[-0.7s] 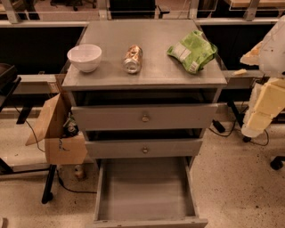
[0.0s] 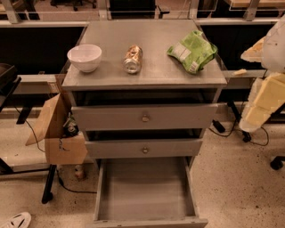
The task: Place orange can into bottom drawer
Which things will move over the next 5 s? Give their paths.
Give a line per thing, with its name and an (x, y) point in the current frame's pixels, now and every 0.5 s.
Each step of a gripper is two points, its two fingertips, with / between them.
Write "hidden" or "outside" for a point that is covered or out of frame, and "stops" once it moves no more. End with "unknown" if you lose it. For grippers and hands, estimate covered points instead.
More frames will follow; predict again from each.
orange can: (133, 59) (133, 59) (133, 59) (133, 59) (133, 59) (133, 59) (133, 59) (133, 59) (132, 59) (131, 58) (138, 56)
robot gripper with yellow fingers: (244, 128)/(242, 57) (198, 94)/(210, 47) (152, 59)/(179, 38) (149, 57)/(177, 37) (146, 57)/(175, 40) (124, 59)/(161, 47) (112, 56)/(154, 50) (102, 55)/(147, 54) (108, 62)/(141, 60) (117, 67)/(140, 65) (127, 66)/(148, 63)

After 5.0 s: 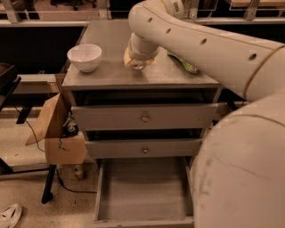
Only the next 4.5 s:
orange can: (138, 56) (144, 58) (145, 86) (144, 128) (151, 169) (147, 181) (142, 185) (137, 188) (134, 196) (132, 194)
robot gripper with yellow fingers: (127, 66)/(148, 63) (134, 70)/(154, 62) (138, 98)/(154, 88) (140, 139)/(152, 126) (151, 181)/(159, 167) (149, 191)/(155, 178) (143, 193)/(149, 182) (137, 195)/(144, 185) (135, 202)/(140, 192) (132, 200)/(138, 190)

